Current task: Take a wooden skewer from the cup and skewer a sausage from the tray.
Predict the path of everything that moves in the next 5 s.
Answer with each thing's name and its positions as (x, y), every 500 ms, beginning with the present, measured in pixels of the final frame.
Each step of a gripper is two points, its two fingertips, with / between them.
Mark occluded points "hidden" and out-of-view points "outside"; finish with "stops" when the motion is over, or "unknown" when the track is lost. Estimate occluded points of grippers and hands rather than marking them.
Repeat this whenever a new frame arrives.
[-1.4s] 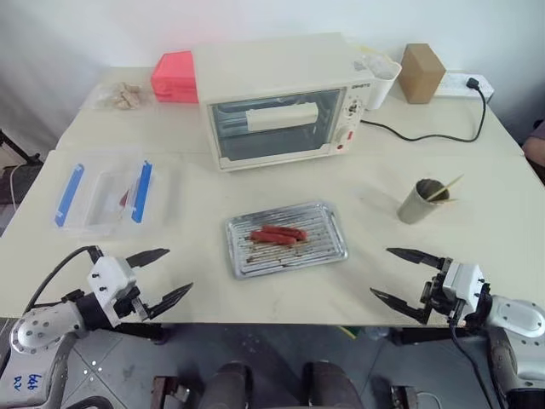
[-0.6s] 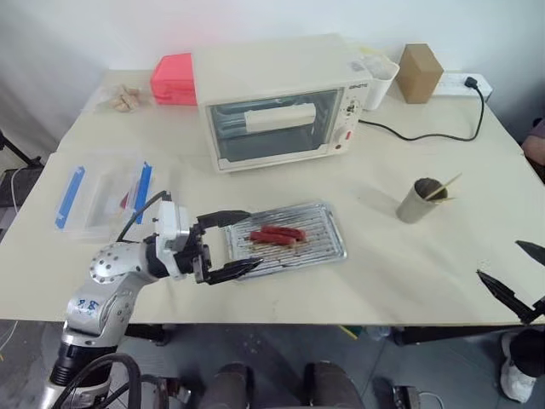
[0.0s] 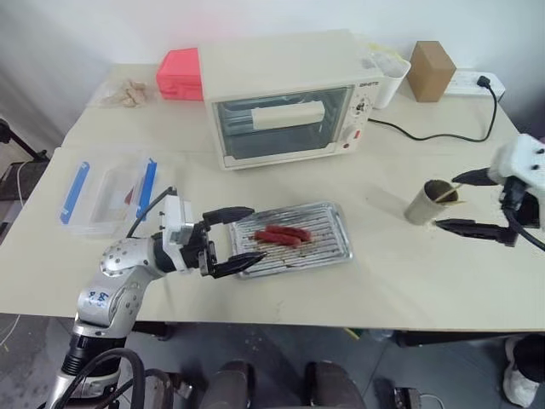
wooden skewer: (439, 205) (437, 204) (436, 203) (432, 202) (429, 201) (426, 203) (425, 204) (425, 203) (426, 202) (423, 183) (395, 176)
left gripper: (255, 210)/(267, 253) (255, 212)/(268, 255) (255, 214)/(269, 257) (255, 216)/(270, 259) (255, 216)/(271, 258) (253, 215)/(269, 257) (252, 214)/(268, 257) (252, 214)/(267, 256) (252, 214)/(268, 256) (244, 217)/(259, 258) (222, 221)/(238, 261)
right gripper: (450, 180)/(433, 222) (448, 184)/(435, 215) (445, 188)/(437, 207) (442, 192)/(438, 202) (439, 191)/(437, 200) (437, 189)/(430, 205) (438, 189)/(424, 218) (435, 183)/(425, 206) (429, 193)/(426, 201) (434, 174)/(433, 179) (416, 166)/(416, 173)

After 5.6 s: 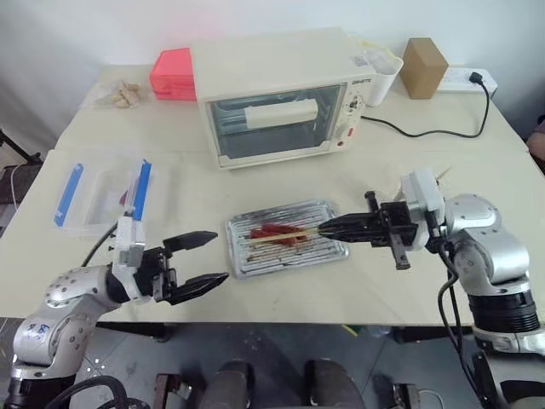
wooden skewer: (287, 236) (276, 237) (265, 245) (273, 238) (206, 239) (165, 235) (172, 234) (177, 236) (180, 235) (195, 238) (228, 249)
red sausage: (273, 238) (273, 238) (273, 238) (273, 238) (273, 238) (273, 238) (273, 238) (271, 238) (264, 241) (270, 243) (294, 237)
left gripper: (218, 234)/(230, 274) (242, 224)/(251, 263) (253, 235)/(258, 253) (254, 242)/(257, 248) (190, 246)/(193, 251) (153, 244)/(157, 248) (162, 242)/(166, 246) (168, 243)/(171, 247) (171, 241)/(174, 245) (183, 243)/(186, 248) (210, 252)/(213, 258)
right gripper: (318, 227)/(318, 233) (300, 228)/(300, 236) (295, 235)/(295, 242) (295, 225)/(298, 247) (344, 215)/(345, 255) (324, 219)/(324, 260) (285, 225)/(281, 253) (271, 229)/(267, 252) (269, 234)/(266, 253) (278, 237)/(276, 248) (304, 230)/(304, 241)

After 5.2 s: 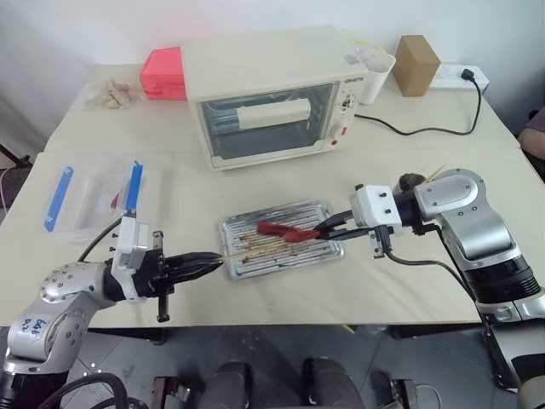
wooden skewer: (242, 254) (242, 253) (244, 252) (246, 252) (247, 253) (248, 253) (253, 253) (265, 251) (279, 243) (288, 246) (271, 249)
red sausage: (303, 235) (305, 236) (306, 238) (306, 240) (308, 240) (306, 239) (301, 242) (305, 244) (313, 239) (321, 243) (303, 244)
left gripper: (221, 256)/(223, 262) (222, 254)/(224, 260) (224, 254)/(226, 260) (227, 254)/(229, 260) (227, 255)/(229, 261) (228, 255)/(230, 261) (235, 254)/(236, 259) (248, 251)/(250, 257) (263, 242)/(264, 248) (273, 245)/(274, 250) (255, 249)/(256, 254)
right gripper: (314, 228)/(315, 238) (315, 229)/(317, 239) (315, 231)/(317, 241) (316, 233)/(317, 242) (317, 233)/(319, 243) (315, 233)/(317, 243) (311, 235)/(313, 244) (316, 238)/(319, 247) (322, 233)/(324, 243) (315, 234)/(318, 252) (318, 228)/(324, 263)

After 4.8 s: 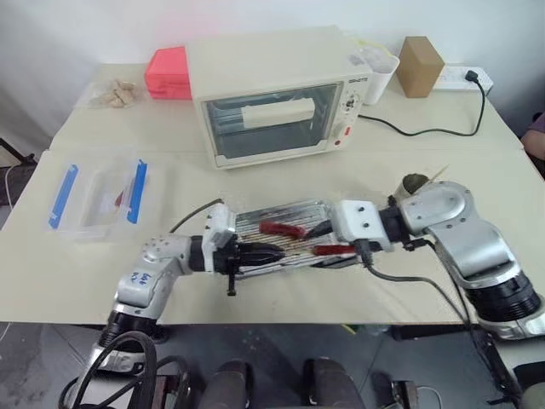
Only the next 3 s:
wooden skewer: (298, 252) (230, 245) (97, 201) (83, 188) (104, 199) (105, 200) (100, 203)
red sausage: (334, 250) (257, 235) (114, 169) (95, 166) (108, 182) (110, 184) (106, 186)
left gripper: (284, 250)/(284, 255) (211, 249)/(214, 253) (87, 219)/(93, 222) (77, 199)/(83, 200) (67, 200)/(83, 200) (155, 221)/(170, 250) (198, 239)/(211, 279)
right gripper: (304, 237)/(310, 266) (340, 214)/(346, 260) (341, 200)/(336, 250) (333, 210)/(331, 265) (335, 213)/(331, 268) (363, 223)/(356, 273) (380, 233)/(370, 283)

